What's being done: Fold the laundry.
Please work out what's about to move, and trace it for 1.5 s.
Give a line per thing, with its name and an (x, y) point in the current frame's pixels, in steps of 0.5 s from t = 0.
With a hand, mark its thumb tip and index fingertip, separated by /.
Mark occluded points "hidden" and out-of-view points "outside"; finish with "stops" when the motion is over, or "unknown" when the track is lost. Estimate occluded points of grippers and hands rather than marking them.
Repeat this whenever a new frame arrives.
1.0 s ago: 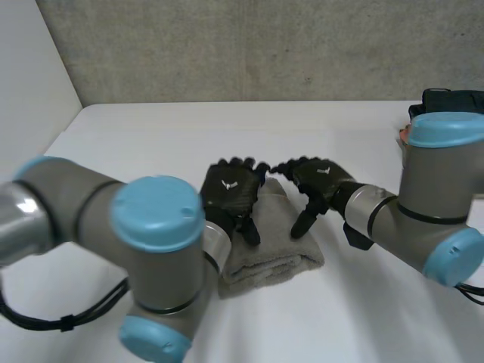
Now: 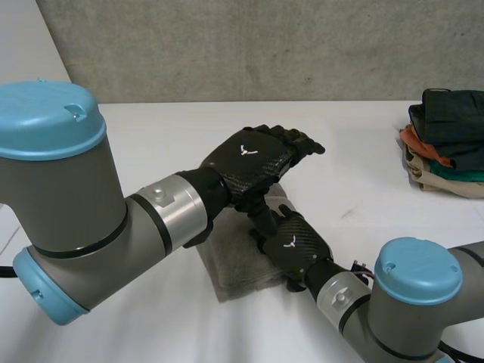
folded gray towel: (253, 239) (266, 204) (369, 86) (452, 119)
left black robot hand: (271, 233)/(323, 150) (271, 217)/(325, 130) (276, 163)/(329, 56) (279, 194)/(328, 101)
right black robot hand: (275, 271)/(253, 233) (286, 215)/(272, 185) (363, 75)/(355, 47) outside

